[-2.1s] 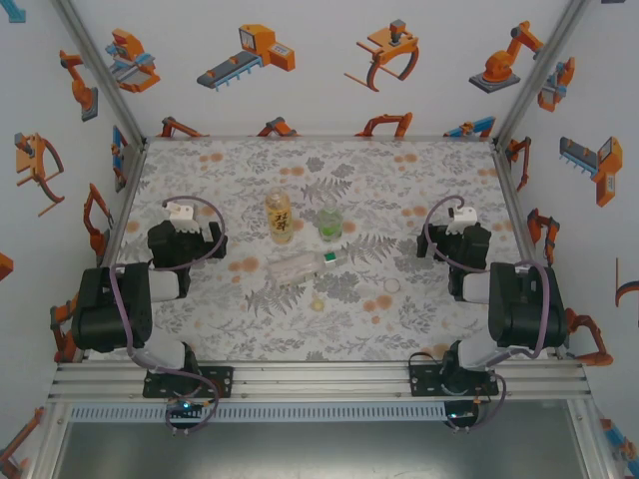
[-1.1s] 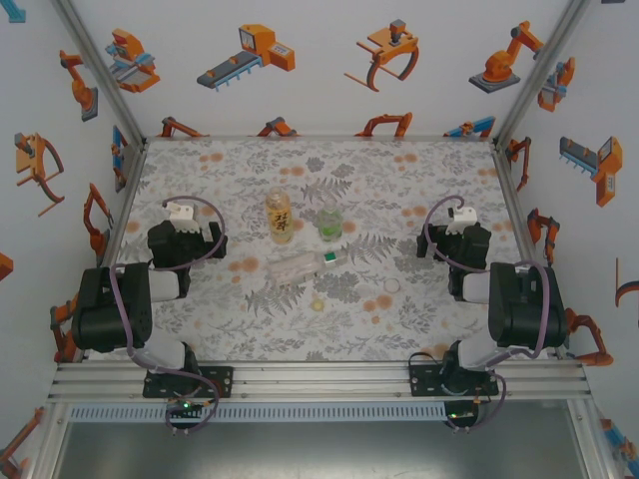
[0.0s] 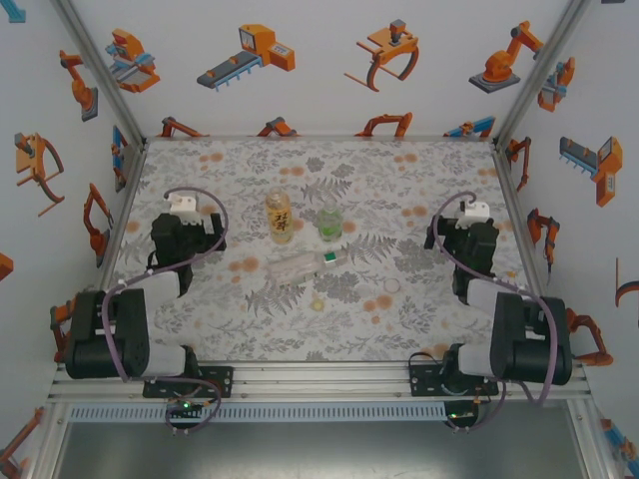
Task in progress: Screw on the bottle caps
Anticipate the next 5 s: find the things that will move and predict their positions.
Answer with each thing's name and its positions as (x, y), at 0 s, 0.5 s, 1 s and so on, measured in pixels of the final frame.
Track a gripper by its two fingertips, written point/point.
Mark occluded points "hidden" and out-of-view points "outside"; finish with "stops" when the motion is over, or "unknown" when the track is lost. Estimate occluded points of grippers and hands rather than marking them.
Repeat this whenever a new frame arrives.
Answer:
clear bottle with green label: (306, 265) (306, 265) (306, 265) (306, 265) (306, 265) (306, 265) (306, 265) (306, 265) (306, 264) (305, 262) (303, 248)
robot's left gripper: (190, 217)/(223, 217) (181, 212)/(217, 209) (228, 223)/(262, 233) (281, 242)/(304, 270) (293, 252)/(311, 278) (301, 248)/(316, 273) (306, 253)/(318, 276) (306, 259)/(317, 281) (307, 260)/(316, 279) (309, 262)/(315, 278) (308, 244)/(316, 262)
robot's right gripper: (434, 216)/(467, 219) (408, 214)/(435, 210) (382, 226)/(407, 214) (384, 227)/(410, 214) (385, 231)/(411, 217) stops

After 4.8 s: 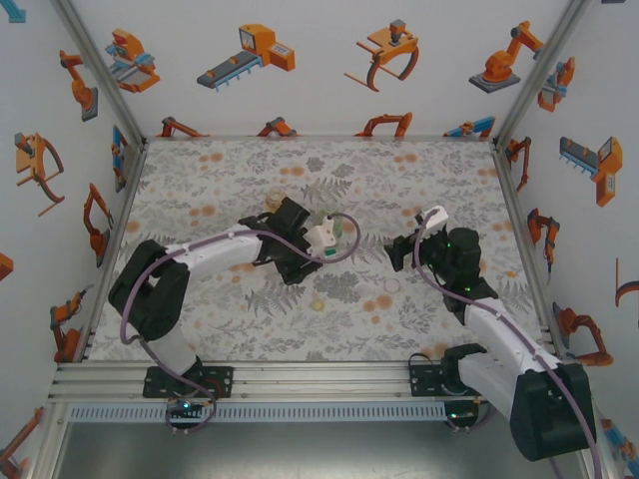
clear bottle with green label: (305, 259) (300, 232) (278, 220) (256, 208) (253, 207) (255, 209) stops
robot's left gripper: (308, 256)/(315, 273) (299, 228)/(308, 248) (266, 207)/(278, 225) (253, 205)/(263, 223) (254, 206)/(264, 225) (257, 210)/(265, 228) stops
robot's right gripper: (387, 234)/(414, 220) (379, 234)/(403, 221) (341, 240)/(365, 227) (347, 246)/(374, 236) (387, 255)/(409, 255) (389, 263)/(409, 265) (382, 267)/(400, 268) (384, 272)/(401, 273) stops

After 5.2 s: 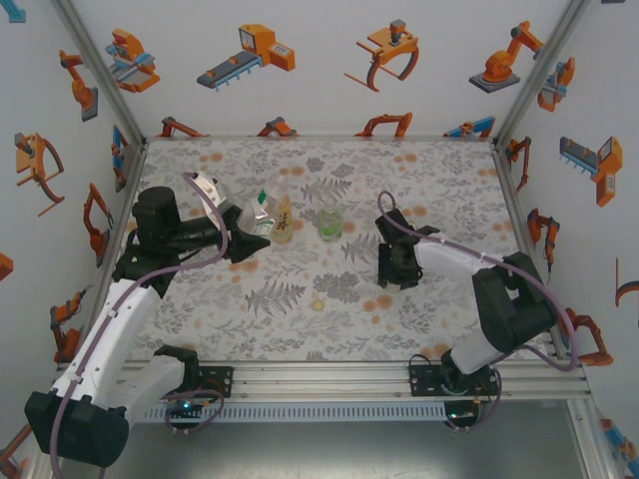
clear bottle with green label: (258, 211) (259, 211) (268, 219) (282, 235) (290, 255) (291, 260) stops
translucent white bottle cap: (391, 285) (392, 285) (392, 285) hidden hidden (344, 245) (339, 256) (337, 257) stops
robot's left gripper: (259, 211)/(267, 229) (259, 211)/(267, 229) (271, 219)/(278, 238) (286, 237)/(291, 257) (292, 250)/(294, 274) (293, 256)/(295, 279) (294, 258)/(296, 282) stops
robot's right gripper: (384, 271)/(400, 272) (385, 271)/(400, 272) (387, 270)/(401, 271) (371, 233)/(384, 231) (350, 234)/(356, 221) (338, 246)/(339, 227) (332, 262)/(330, 242) (328, 262)/(327, 242) (328, 262)/(326, 242) stops

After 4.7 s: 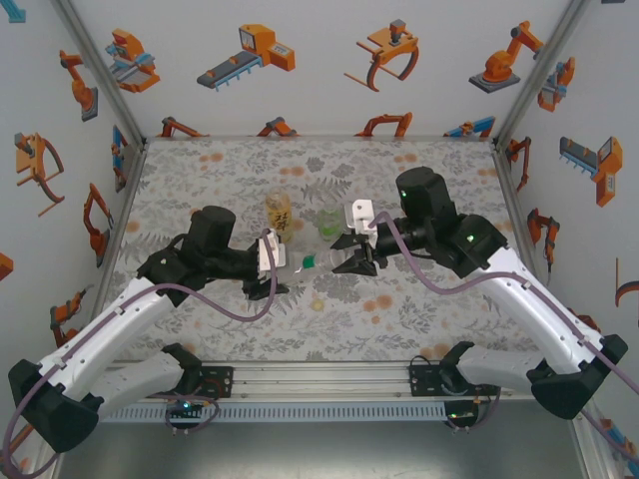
robot's right gripper: (327, 265)/(324, 245) (325, 266)/(323, 246) (323, 266)/(320, 247) (321, 265)/(319, 246) (317, 253)/(320, 238) (314, 236)/(323, 236) (318, 232)/(326, 237) (331, 225)/(345, 218) (336, 263)/(337, 232) (326, 274)/(321, 243) (322, 271)/(317, 246)

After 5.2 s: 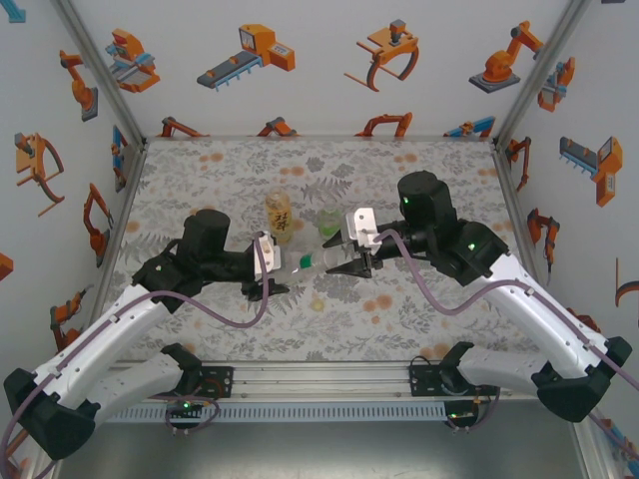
translucent white bottle cap: (330, 257) (330, 258) (326, 251) (323, 243) hidden (330, 249) (334, 259) (334, 261) (334, 262) (332, 262) (331, 256)
robot's left gripper: (294, 260)/(295, 284) (294, 261)/(295, 284) (292, 260)/(294, 283) (286, 248)/(291, 271) (286, 247)/(292, 270) (295, 256)/(297, 279) (298, 264)/(298, 287) (299, 266)/(299, 289) (299, 266)/(298, 289) (297, 266)/(297, 289) (291, 257)/(295, 279)
robot's right gripper: (322, 268)/(318, 245) (321, 267)/(318, 246) (319, 252)/(322, 236) (322, 219)/(332, 222) (322, 217)/(333, 222) (332, 235)/(344, 215) (330, 274)/(327, 242) (326, 272)/(323, 245) (325, 270)/(323, 248) (323, 266)/(322, 247) (319, 231)/(327, 224)

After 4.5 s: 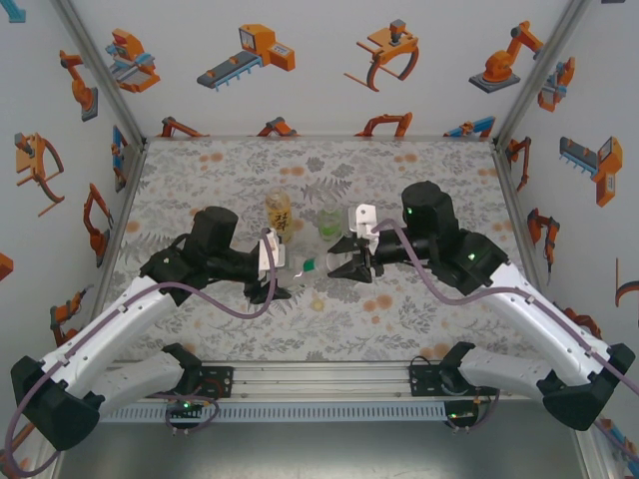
robot's left gripper: (298, 266)/(298, 289) (291, 257)/(295, 279) (290, 254)/(294, 276) (295, 255)/(298, 278) (300, 265)/(299, 288) (300, 267)/(299, 290) (299, 268)/(299, 291) (296, 261)/(297, 283) (293, 256)/(296, 279) (292, 252)/(296, 274) (290, 250)/(294, 272)
robot's right gripper: (323, 267)/(322, 247) (319, 232)/(327, 224) (323, 216)/(332, 220) (326, 218)/(339, 213) (327, 264)/(330, 238) (326, 267)/(326, 247) (324, 262)/(326, 244) (324, 237)/(333, 230) (325, 227)/(335, 227) (308, 230)/(322, 234) (300, 233)/(312, 238)

